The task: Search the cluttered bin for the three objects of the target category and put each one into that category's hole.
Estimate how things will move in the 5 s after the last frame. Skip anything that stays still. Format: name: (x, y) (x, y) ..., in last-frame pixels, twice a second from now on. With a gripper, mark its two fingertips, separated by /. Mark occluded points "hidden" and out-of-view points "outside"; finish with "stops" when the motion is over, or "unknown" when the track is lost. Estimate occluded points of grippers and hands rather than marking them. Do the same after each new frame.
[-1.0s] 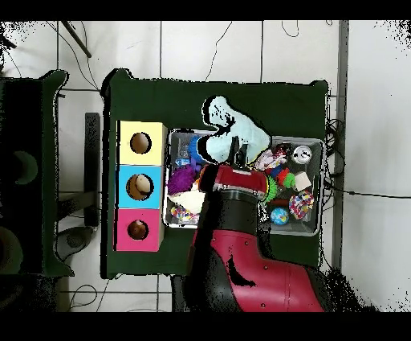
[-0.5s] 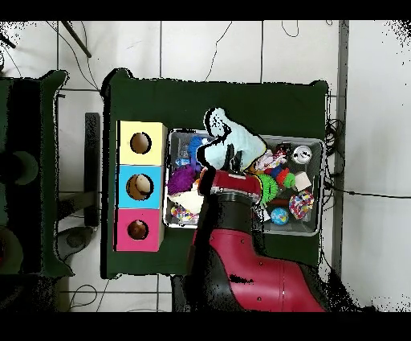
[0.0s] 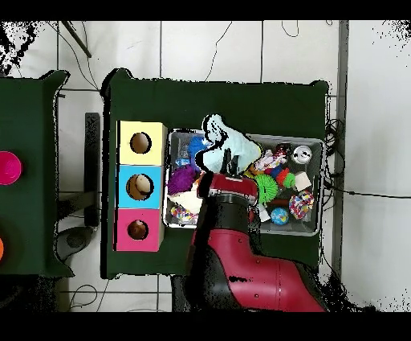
light blue cloth: (229, 149) (228, 152) (227, 154) (225, 157) (226, 159) (228, 161) (232, 165) (243, 181) (234, 189) (223, 190) (218, 189)
gripper: (238, 150)/(238, 150) (237, 154)/(237, 154) (236, 156)/(236, 156) (234, 159)/(234, 159) (234, 161)/(234, 161) (239, 163)/(239, 163) (244, 170)/(244, 170) (251, 193)/(251, 193) (234, 199)/(234, 199) (219, 202)/(219, 202) (211, 203)/(211, 203)

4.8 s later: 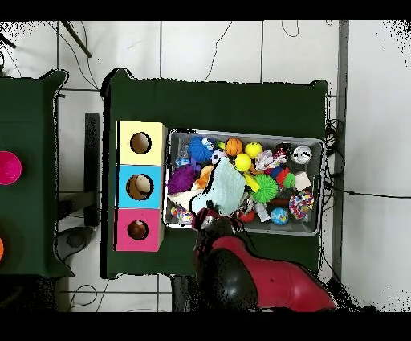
light blue cloth: (220, 189) (216, 188) (211, 176) (225, 168) (259, 178) (273, 183) (279, 189) (284, 195) (278, 197) stops
gripper: (214, 203)/(214, 203) (207, 200)/(207, 200) (206, 177)/(206, 177) (243, 180)/(243, 180) (275, 184)/(275, 184) (283, 191)/(283, 191) (293, 201)/(293, 201) (294, 205)/(300, 209) (304, 197)/(319, 205) (315, 189)/(331, 197) (281, 175)/(297, 180)

